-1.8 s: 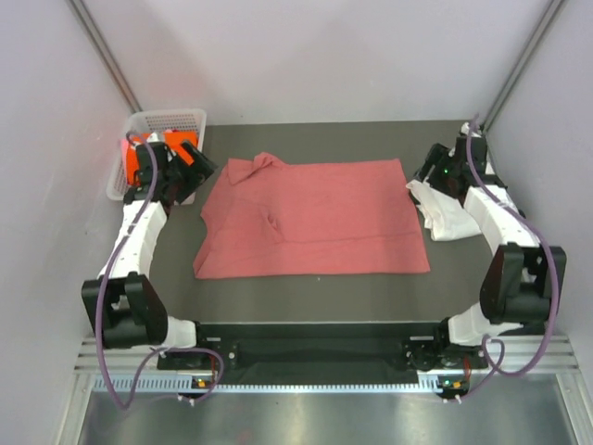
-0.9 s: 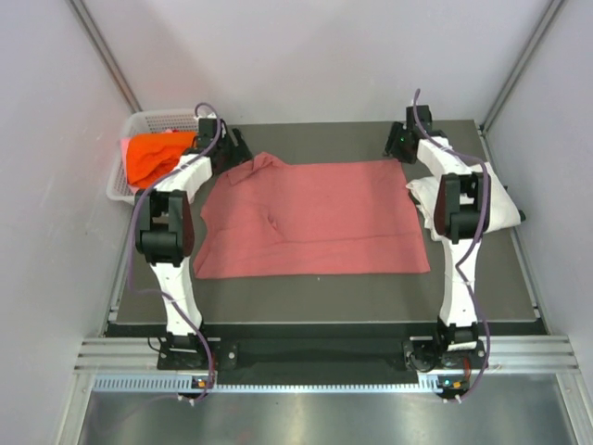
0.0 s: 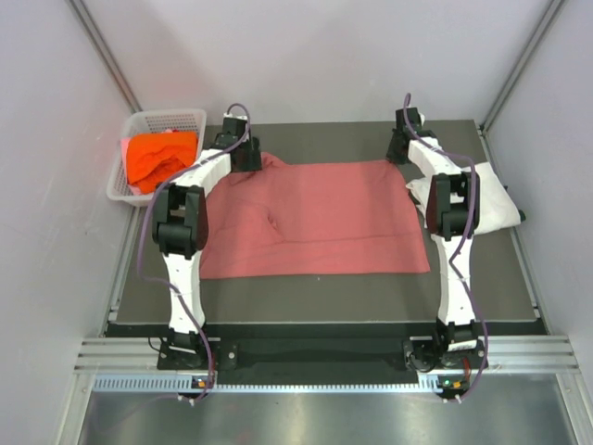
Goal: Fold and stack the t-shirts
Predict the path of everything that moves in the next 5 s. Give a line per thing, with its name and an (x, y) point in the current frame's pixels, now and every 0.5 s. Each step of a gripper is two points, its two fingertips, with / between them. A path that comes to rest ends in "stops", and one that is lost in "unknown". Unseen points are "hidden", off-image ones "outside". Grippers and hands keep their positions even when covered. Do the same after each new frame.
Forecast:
salmon pink t-shirt: (310, 219) (310, 219) (310, 219) (310, 219) (310, 218) (310, 218) (310, 221) (310, 226) (310, 231) (310, 235) (310, 236)
robot's left gripper: (238, 170)/(258, 168) (244, 171)/(253, 170) (246, 172)/(246, 172) (241, 163)/(241, 163) (240, 160)/(240, 160) (242, 160)/(242, 160) (230, 165)/(230, 165) (231, 175)/(231, 175) (229, 193)/(229, 193) (227, 217)/(227, 217) (227, 228)/(227, 228)
robot's right gripper: (391, 162)/(392, 162) (390, 161)/(391, 162) (390, 161)/(391, 161) (390, 163)/(390, 163) (393, 159)/(393, 159) (396, 162)/(396, 163) (401, 167)/(401, 167) (404, 179)/(405, 179) (405, 195)/(405, 195) (408, 206)/(408, 206) (410, 216)/(410, 216)

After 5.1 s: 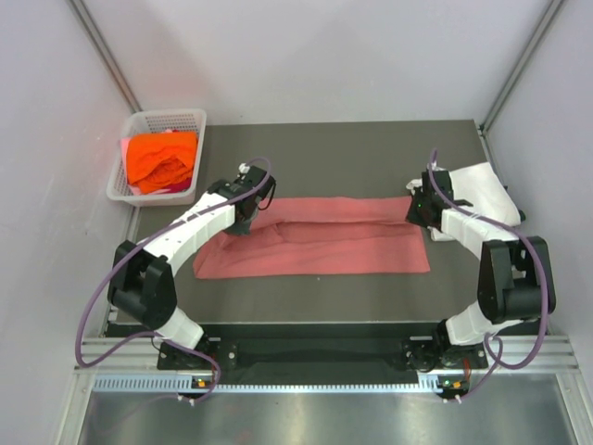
robot's left gripper: (227, 232)/(227, 232) (227, 243)/(227, 243) (228, 244)/(228, 244) (229, 250)/(229, 250) (224, 246)/(224, 246) (236, 257)/(244, 260) (225, 236)/(244, 236) (227, 231)/(244, 227) (241, 228)/(241, 228) (250, 231)/(250, 231) (265, 249)/(289, 252)
robot's right gripper: (411, 218)/(411, 218) (412, 227)/(414, 228) (412, 218)/(427, 224) (404, 225)/(417, 229) (408, 231)/(412, 233) (409, 229)/(412, 230) (393, 215)/(399, 217) (367, 220)/(373, 221) stops

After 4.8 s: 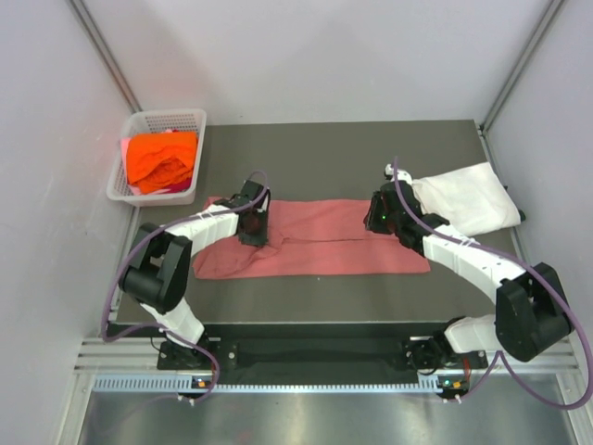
salmon pink t-shirt: (310, 237) (310, 237) (310, 237) (310, 237) (310, 237) (310, 237) (310, 237) (311, 236) (321, 233) (318, 225) (306, 233)
robot's left gripper: (258, 244)/(264, 245) (264, 240)/(289, 242) (255, 263)/(267, 263) (228, 256)/(254, 248) (213, 273)/(234, 252) (212, 280)/(229, 258) (213, 289)/(224, 268) (217, 273)/(220, 267) (241, 226)/(241, 226) (264, 198)/(264, 198) (290, 169)/(290, 169)
robot's right gripper: (366, 220)/(371, 220) (366, 221)/(372, 221) (371, 222)/(377, 222) (379, 226)/(393, 228) (402, 243)/(422, 250) (412, 253)/(428, 262) (414, 261)/(427, 270) (418, 260)/(419, 261) (401, 269)/(401, 270) (351, 291)/(352, 291) (270, 303)/(271, 302)

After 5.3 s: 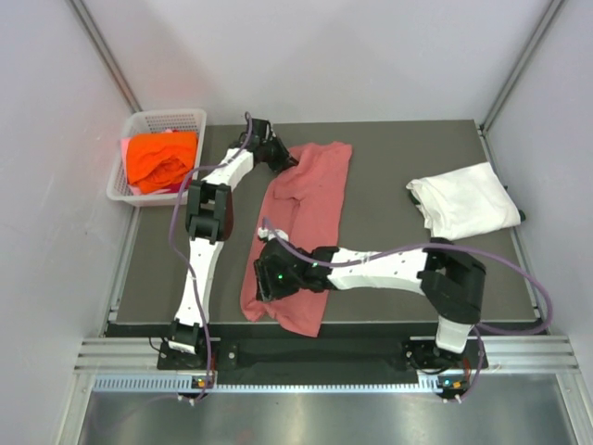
salmon pink t-shirt: (299, 237) (297, 237) (295, 236) (294, 235) (296, 234) (300, 229) (305, 223) stops
robot's left gripper: (297, 166)/(297, 166) (281, 163)/(281, 162) (269, 159)/(273, 154) (249, 166)/(264, 153) (256, 193)/(266, 184) (271, 190)/(271, 190) (261, 188)/(280, 172) (239, 238)/(261, 225) (249, 283)/(270, 275) (248, 301)/(267, 292) (253, 307)/(270, 298)
robot's right gripper: (259, 296)/(272, 291) (317, 253)/(332, 252) (331, 217)/(343, 221) (330, 194)/(340, 199) (332, 189)/(335, 191) (343, 184)/(343, 184) (348, 175)/(362, 183) (361, 236)/(375, 242) (347, 291)/(359, 294) (332, 307)/(341, 309) (343, 308)/(343, 308)

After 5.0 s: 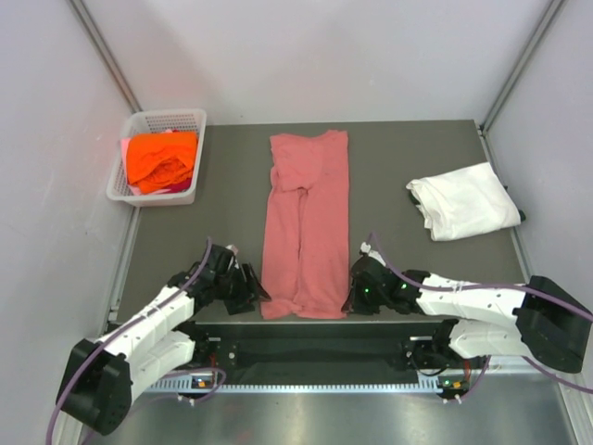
salmon pink t-shirt: (307, 225) (309, 227) (309, 227) (310, 227) (311, 217) (311, 201) (311, 194) stops
robot's left gripper: (254, 308)/(270, 299) (260, 312)/(273, 303) (264, 315)/(273, 310) (270, 317)/(270, 317) (278, 286)/(278, 286) (269, 241)/(269, 241) (275, 201)/(275, 201) (268, 194)/(282, 181) (251, 222)/(268, 210) (255, 246)/(270, 235) (260, 247)/(273, 238)
robot's right gripper: (344, 309)/(344, 309) (349, 311)/(349, 311) (349, 311)/(349, 311) (353, 310)/(353, 310) (359, 285)/(359, 285) (357, 232)/(357, 232) (352, 203)/(352, 203) (341, 179)/(363, 185) (361, 216)/(375, 219) (359, 231)/(369, 233) (350, 242)/(359, 244)

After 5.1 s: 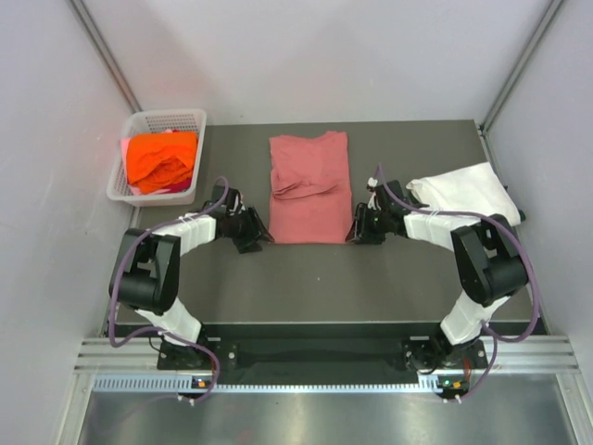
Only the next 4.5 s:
salmon pink t-shirt: (310, 190) (310, 190) (311, 189) (311, 185) (314, 220) (316, 221) (314, 209) (313, 202) stops
robot's left gripper: (262, 248)/(273, 240) (266, 244)/(275, 237) (275, 241)/(275, 241) (271, 214)/(271, 214) (277, 278)/(277, 278) (277, 270)/(277, 270) (274, 225)/(274, 225) (272, 178)/(272, 178) (254, 180)/(274, 163) (252, 201)/(275, 189)
robot's right gripper: (347, 240)/(356, 242) (348, 236)/(350, 237) (351, 238)/(351, 238) (353, 215)/(353, 215) (366, 265)/(366, 265) (368, 263)/(368, 263) (364, 223)/(364, 223) (353, 173)/(353, 173) (346, 177)/(371, 181) (359, 186)/(376, 186)

